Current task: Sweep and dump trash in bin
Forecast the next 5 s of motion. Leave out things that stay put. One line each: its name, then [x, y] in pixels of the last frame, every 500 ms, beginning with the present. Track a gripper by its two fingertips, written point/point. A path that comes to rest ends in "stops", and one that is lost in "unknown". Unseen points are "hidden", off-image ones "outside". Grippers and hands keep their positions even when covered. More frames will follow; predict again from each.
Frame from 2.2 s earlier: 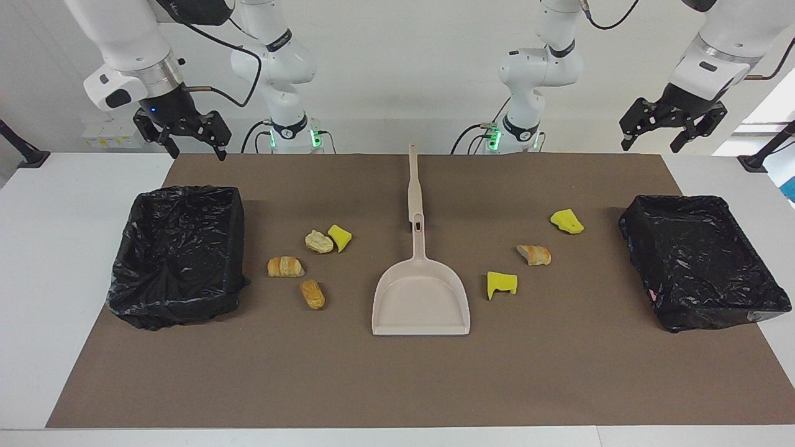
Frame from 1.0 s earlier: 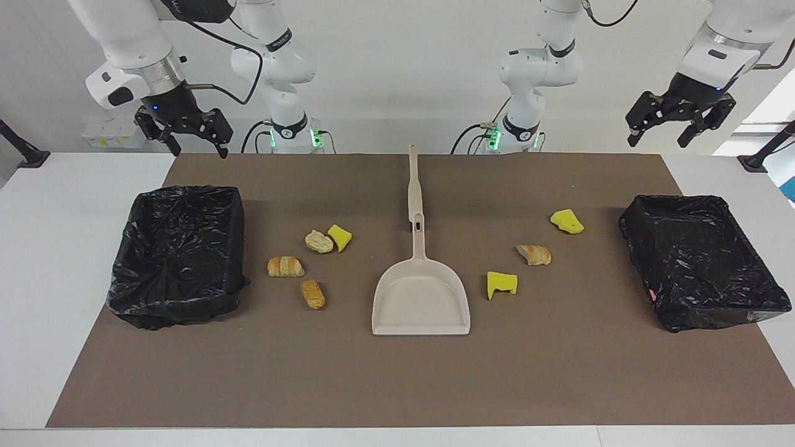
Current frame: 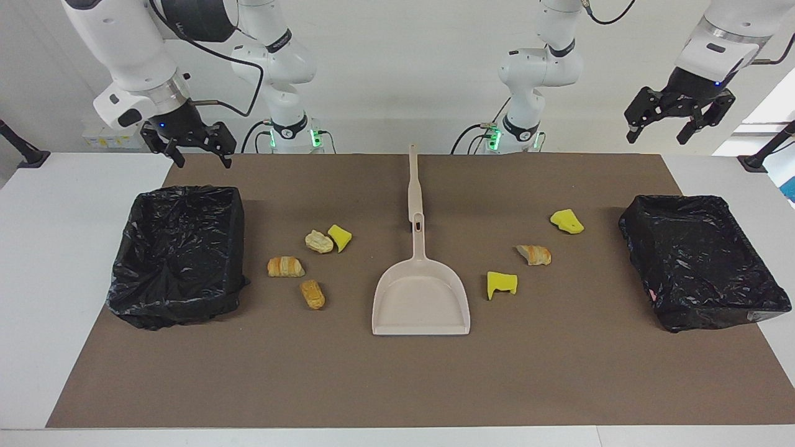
beige hand brush: [414, 190] [414, 190] [414, 190] [414, 190] [414, 190] [414, 190] [414, 190] [415, 190] [437, 195] [497, 205] [553, 212]
robot's left gripper: [632, 140]/[680, 141] [609, 139]/[657, 142] [557, 136]/[602, 141] [470, 151]/[510, 153] [421, 157]/[454, 160] [404, 164]/[433, 166] [406, 165]/[432, 167] [410, 167]/[421, 167] [422, 165]/[430, 165] [485, 172]/[494, 170] [537, 185]/[545, 180]
robot's right gripper: [188, 170]/[231, 171] [244, 209]/[285, 206] [286, 230]/[326, 226] [284, 224]/[323, 221] [287, 227]/[324, 223] [300, 234]/[336, 228] [299, 234]/[335, 228] [299, 234]/[335, 228] [299, 233]/[335, 227] [335, 235]/[372, 230] [394, 236]/[428, 235]

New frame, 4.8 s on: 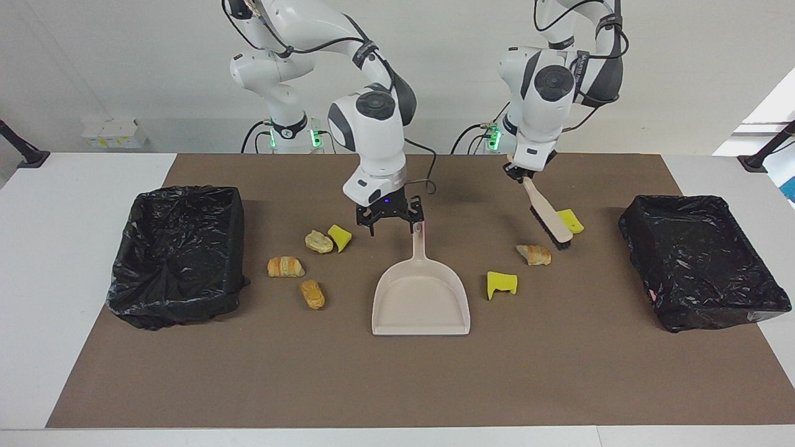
beige dustpan: [420, 291] [420, 291] [420, 291] [403, 285] [388, 280] [391, 277] [398, 276] [414, 272] stops
beige hand brush: [544, 212] [568, 211] [579, 205] [568, 225] [559, 244] [554, 248] [543, 251] [530, 248] [476, 235] [446, 229] [470, 219]
yellow sponge chunk: [566, 221] [566, 221] [566, 221] [558, 239] [549, 255] [542, 257] [532, 259] [518, 254] [464, 244] [425, 244] [429, 252]
notched yellow and green sponge: [501, 283] [501, 283] [501, 283] [501, 283] [501, 283] [501, 283] [501, 283] [497, 283] [460, 284] [434, 287] [429, 286]
croissant piece: [534, 255] [534, 255] [534, 255] [532, 256] [528, 257] [521, 258] [511, 257] [497, 253] [461, 243] [457, 249] [465, 249]
robot's left gripper: [520, 181]/[528, 178] [556, 185]/[563, 180] [549, 181]/[556, 177] [544, 198]/[551, 194] [536, 217]/[544, 215] [534, 219]/[543, 218] [529, 217]/[538, 218] [521, 214]/[530, 215] [471, 205]/[480, 207] [441, 198]/[450, 201] [459, 187]/[468, 187]
robot's right gripper: [374, 234]/[410, 232] [399, 242]/[433, 241] [407, 244]/[420, 243] [388, 237]/[399, 236] [346, 239]/[355, 233] [344, 256]/[349, 247] [358, 266]/[360, 257] [368, 268]/[369, 259] stops

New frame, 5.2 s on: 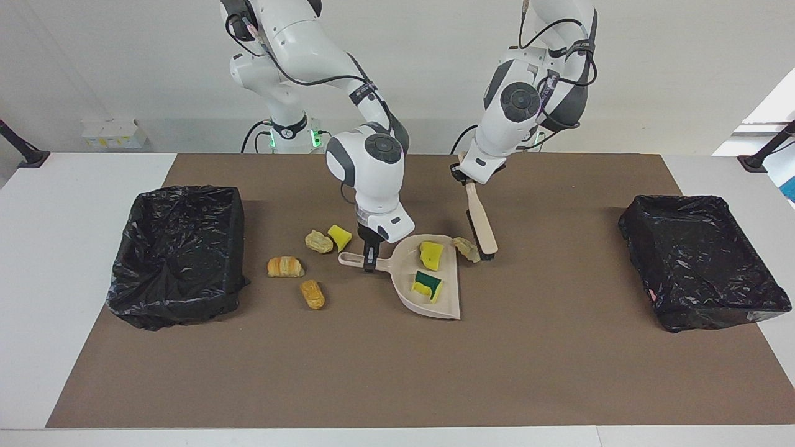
beige dustpan: [420, 273] [420, 273] [419, 273] [412, 268] [412, 267] [409, 268] [399, 271] [399, 271] [383, 269] [329, 262] [260, 254]
beige hand brush: [478, 216] [479, 217] [465, 227] [450, 237] [456, 234] [459, 236] [434, 231] [432, 217] [429, 178] stops
yellow sponge chunk: [431, 255] [431, 255] [430, 254] [422, 249] [421, 247] [415, 249] [399, 254] [399, 253] [385, 252] [332, 245] [265, 235]
notched yellow and green sponge: [427, 286] [427, 286] [426, 285] [420, 279] [420, 277] [415, 279] [402, 285] [402, 284] [388, 284] [336, 280] [267, 273]
croissant piece: [467, 250] [465, 251] [458, 253] [439, 257] [437, 262] [432, 263] [411, 267] [412, 266] [400, 264] [347, 257] [281, 247]
robot's left gripper: [464, 183]/[472, 181] [465, 190]/[472, 186] [450, 197]/[458, 196] [435, 202]/[444, 202] [441, 199]/[450, 198] [450, 204]/[458, 204] [423, 197]/[432, 197] [427, 170]/[436, 169] [421, 141]/[429, 141] [422, 147]/[430, 147] [422, 149]/[429, 149]
robot's right gripper: [368, 271]/[370, 262] [368, 272]/[369, 262] [367, 272]/[368, 262] [363, 266]/[363, 257] [364, 265]/[363, 256] [362, 265]/[362, 256] [349, 267]/[350, 258] [350, 266]/[351, 256] [340, 268]/[341, 258] [277, 266]/[279, 255] [200, 259]/[203, 247]

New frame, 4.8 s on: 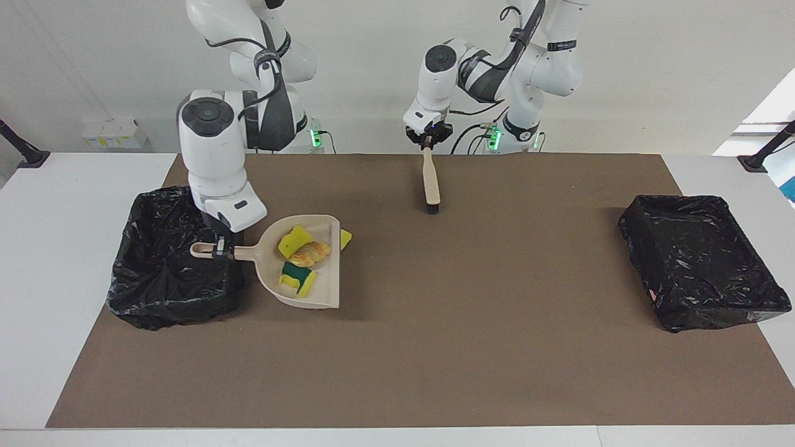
beige dustpan: [291, 260] [208, 243] [138, 225] [127, 227] [136, 225] [142, 224] [135, 221] [130, 221] [126, 224] [121, 217] [127, 210]
yellow sponge chunk: [294, 241] [214, 225] [146, 206] [137, 210] [161, 215] [178, 220] [171, 218] [167, 218] [166, 223] [171, 241] [174, 250]
notched yellow and green sponge: [298, 278] [213, 263] [145, 246] [133, 249] [156, 250] [184, 257] [191, 261] [191, 262] [190, 262] [196, 259] [203, 257]
croissant piece: [311, 253] [229, 237] [161, 220] [153, 227] [204, 236] [220, 234] stops
robot's left gripper: [422, 149]/[429, 148] [422, 151]/[430, 151] [418, 154]/[436, 153] [426, 165]/[458, 165] [469, 155]/[506, 157] [520, 133]/[563, 137] [541, 133]/[584, 137] [579, 142]/[623, 144] [600, 138]/[648, 141] [608, 135]/[655, 137] [609, 135]/[655, 137]
robot's right gripper: [229, 261]/[232, 250] [140, 244]/[144, 233] [54, 220]/[58, 208] [64, 211]/[68, 200] [76, 200]/[79, 189] [87, 202]/[89, 191] [73, 201]/[73, 189] [76, 203]/[78, 192] [71, 209]/[72, 197] [48, 198]/[49, 186] [89, 186]/[94, 176]

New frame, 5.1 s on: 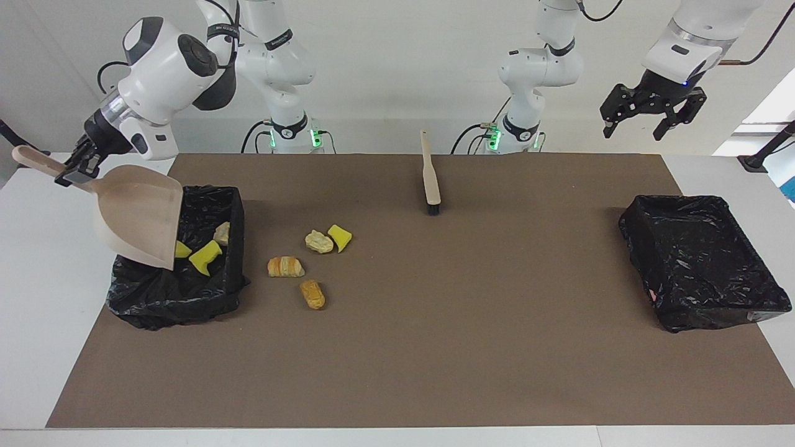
beige dustpan: [129, 210] [193, 236] [237, 247] [336, 261] [405, 275] [443, 291] [449, 296] stops
robot's right gripper: [101, 189]/[107, 179] [142, 196]/[155, 190] [227, 200]/[241, 197] [324, 212]/[336, 211] [402, 221]/[414, 221] [434, 246]/[445, 246] [429, 237]/[457, 236] [414, 203]/[447, 202] [415, 166]/[445, 165] [411, 151]/[437, 152] [417, 153]/[434, 153]

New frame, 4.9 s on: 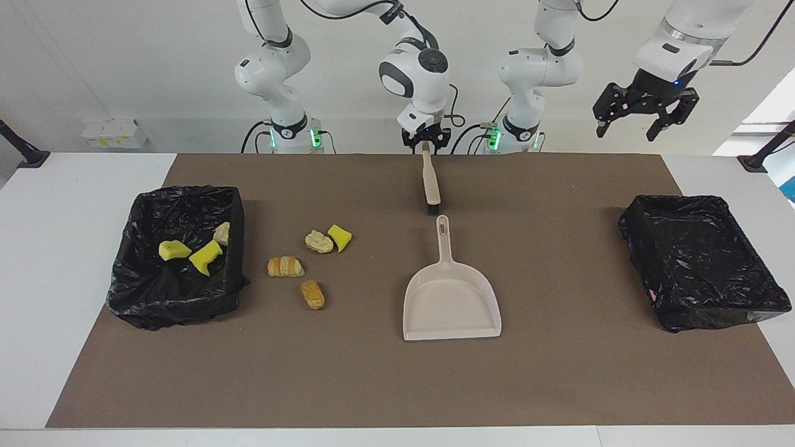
beige hand brush: [431, 179] [429, 178] [417, 178] [317, 222] [271, 243] [284, 243] [318, 237] [315, 237] [291, 249] [301, 282] [347, 253]
striped bread piece: [286, 266] [286, 266] [286, 266] [286, 266] [286, 266] [298, 263] [324, 257] [337, 253] stops
small brown bread roll: [312, 294] [312, 294] [312, 294] [312, 294] [312, 294] [318, 294] [327, 293] [327, 293] [327, 293] [327, 293] [374, 266]
pale bread piece: [319, 242] [319, 242] [319, 242] [319, 242] [319, 242] [325, 241] [338, 238] [347, 236] stops
small yellow sponge wedge: [339, 237] [339, 237] [339, 237] [339, 237] [339, 237] [343, 236] [353, 232] [360, 231] stops
robot's left gripper: [602, 135]/[649, 137] [594, 134]/[641, 138] [569, 155]/[617, 161] [468, 223]/[508, 226] [436, 252]/[471, 253] [430, 248]/[463, 250] [435, 250]/[455, 252] [441, 247]/[453, 248] [447, 240]/[458, 242] [448, 235]/[463, 238] [451, 235]/[462, 237]
robot's right gripper: [414, 153]/[436, 153] [423, 149]/[431, 149] [390, 151]/[398, 152] [316, 186]/[325, 188] [263, 209]/[273, 210] [275, 212]/[284, 211] [314, 203]/[322, 201] [290, 202]/[299, 201] [269, 236]/[279, 235] [288, 245]/[297, 241] [320, 224]/[327, 219]

